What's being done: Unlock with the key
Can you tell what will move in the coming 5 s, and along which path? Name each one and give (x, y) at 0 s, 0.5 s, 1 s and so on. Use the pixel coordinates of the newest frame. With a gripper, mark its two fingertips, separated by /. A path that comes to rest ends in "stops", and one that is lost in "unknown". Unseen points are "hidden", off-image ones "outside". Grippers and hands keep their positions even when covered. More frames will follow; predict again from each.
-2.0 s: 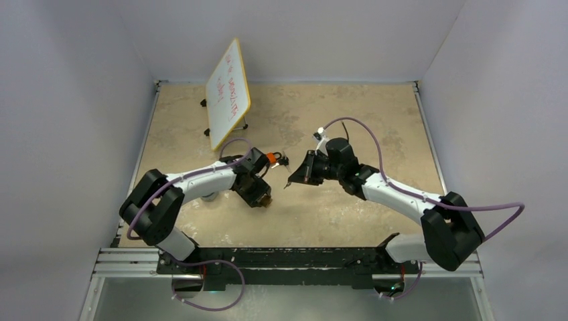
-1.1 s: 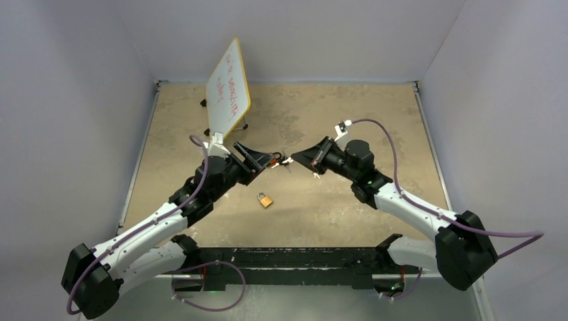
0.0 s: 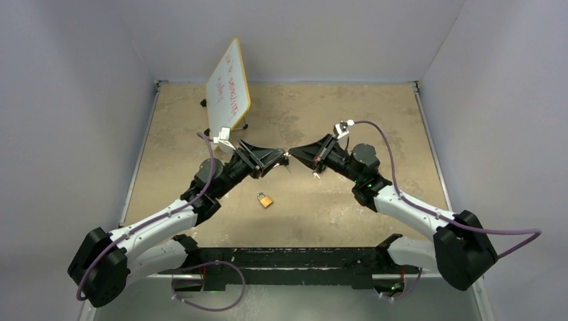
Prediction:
brass padlock: (265, 200) (265, 200) (265, 200) (265, 200) (265, 200) (265, 200) (265, 200) (265, 200) (265, 200) (265, 201) (277, 196)
small silver key: (287, 153) (288, 156) (289, 160) (294, 170) (293, 173) (296, 184) (298, 189) (300, 191) (300, 192) (295, 196) (289, 203)
robot's left gripper: (281, 155)/(283, 150) (283, 154)/(283, 154) (288, 155)/(288, 155) (293, 165)/(293, 165) (289, 161)/(295, 163) (259, 192)/(275, 184) (258, 202)/(276, 193) (259, 204)/(271, 198) (257, 205)/(273, 196) (259, 205)/(267, 199) (275, 198)/(282, 191)
robot's right gripper: (289, 150)/(289, 150) (289, 152)/(289, 153) (290, 157)/(291, 160) (293, 168)/(293, 168) (294, 171)/(294, 171) (297, 183)/(297, 183) (299, 188)/(299, 188) (301, 191)/(301, 191) (301, 190)/(301, 190) (297, 195)/(297, 195) (290, 201)/(290, 201)

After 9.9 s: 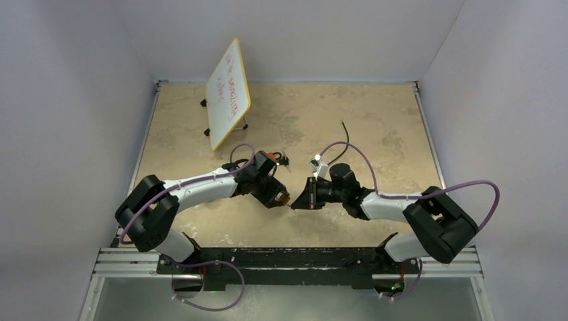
brass padlock: (282, 198) (281, 198) (281, 198) (281, 198) (280, 197) (280, 193) (282, 187) stops
small silver key: (291, 207) (290, 206) (290, 206) (289, 204) (289, 199) (289, 193) (292, 189) stops
robot's left gripper: (281, 202)/(287, 194) (281, 202)/(287, 194) (280, 203)/(286, 195) (281, 203)/(286, 195) (280, 203)/(285, 194) (281, 199)/(284, 189) (284, 193)/(286, 183) stops
robot's right gripper: (291, 205)/(291, 205) (291, 203)/(291, 203) (291, 204)/(291, 204) (290, 203)/(290, 203) (289, 198)/(289, 198) (289, 191)/(289, 191) (292, 187)/(292, 187) (293, 185)/(293, 185) (292, 185)/(292, 185) (292, 185)/(292, 185) (291, 180)/(291, 180)

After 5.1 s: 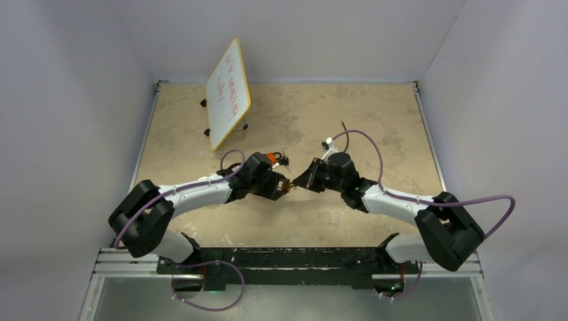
brass padlock: (283, 185) (284, 183) (285, 178) (285, 179) (285, 179) (282, 174) (278, 160) (275, 157) (273, 155) stops
small silver key: (292, 185) (293, 184) (294, 182) (293, 181) (292, 181) (288, 177) (283, 165) (279, 162) (278, 160) stops
robot's left gripper: (285, 190)/(288, 180) (286, 188)/(288, 178) (288, 182)/(290, 173) (288, 182)/(290, 173) (284, 186)/(286, 176) (280, 177)/(283, 168) (271, 160)/(277, 153) (268, 154)/(276, 148) stops
robot's right gripper: (293, 182)/(293, 182) (294, 181)/(294, 181) (295, 180)/(295, 180) (294, 179)/(294, 179) (288, 181)/(288, 181) (292, 175)/(299, 176) (286, 172)/(289, 172) (279, 167)/(284, 166) (277, 162)/(279, 162) (274, 160)/(275, 160) (273, 159)/(273, 159)

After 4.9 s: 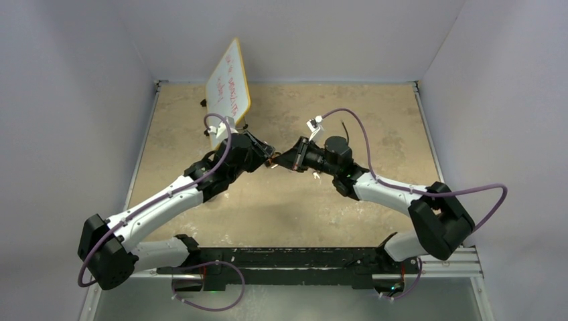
brass padlock: (270, 153) (269, 145) (269, 144) (274, 148) (283, 153) (284, 161) (285, 171) (278, 195) (281, 200) stops
small silver key: (274, 159) (275, 154) (276, 155) (278, 158) (286, 161) (287, 168) (286, 179) (277, 203) (280, 208) stops
robot's left gripper: (266, 155)/(272, 149) (267, 152)/(273, 145) (275, 141)/(280, 136) (271, 147)/(279, 151) (281, 151)/(288, 160) (287, 158)/(292, 167) (289, 166)/(294, 175) (272, 194)/(280, 196) (277, 199)/(286, 199) (267, 192)/(284, 194) (250, 176)/(265, 174)
robot's right gripper: (273, 159)/(273, 159) (274, 155)/(274, 155) (283, 145)/(282, 149) (293, 142)/(300, 141) (286, 149)/(294, 145) (286, 148)/(294, 143) (287, 149)/(297, 147) (298, 160)/(310, 163) (302, 169)/(313, 173) (300, 171)/(312, 173) (281, 155)/(293, 154)

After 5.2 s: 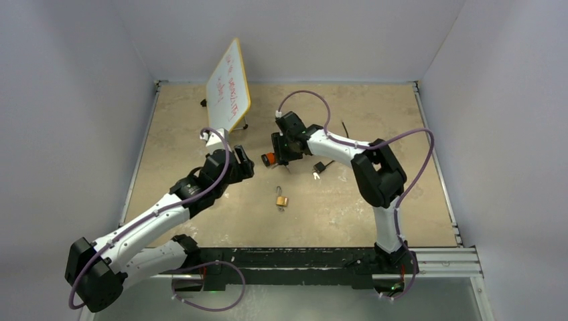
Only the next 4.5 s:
black-headed keys: (285, 163) (284, 161) (281, 157) (281, 160) (279, 159) (278, 157) (276, 154) (282, 153) (289, 164) (290, 172)
robot's left gripper: (236, 167)/(252, 163) (233, 166)/(249, 162) (234, 166)/(250, 161) (246, 164)/(260, 159) (264, 152)/(274, 143) (270, 154)/(272, 153) (273, 137)/(274, 137) (287, 135)/(288, 136) (298, 143)/(298, 145) (295, 155)/(295, 157)
robot's right gripper: (277, 160)/(288, 158) (283, 160)/(291, 158) (285, 153)/(285, 153) (286, 157)/(286, 157) (276, 152)/(276, 152) (277, 160)/(277, 160) (274, 161)/(283, 152) (285, 142)/(289, 136) (288, 153)/(288, 149) (295, 165)/(294, 162)

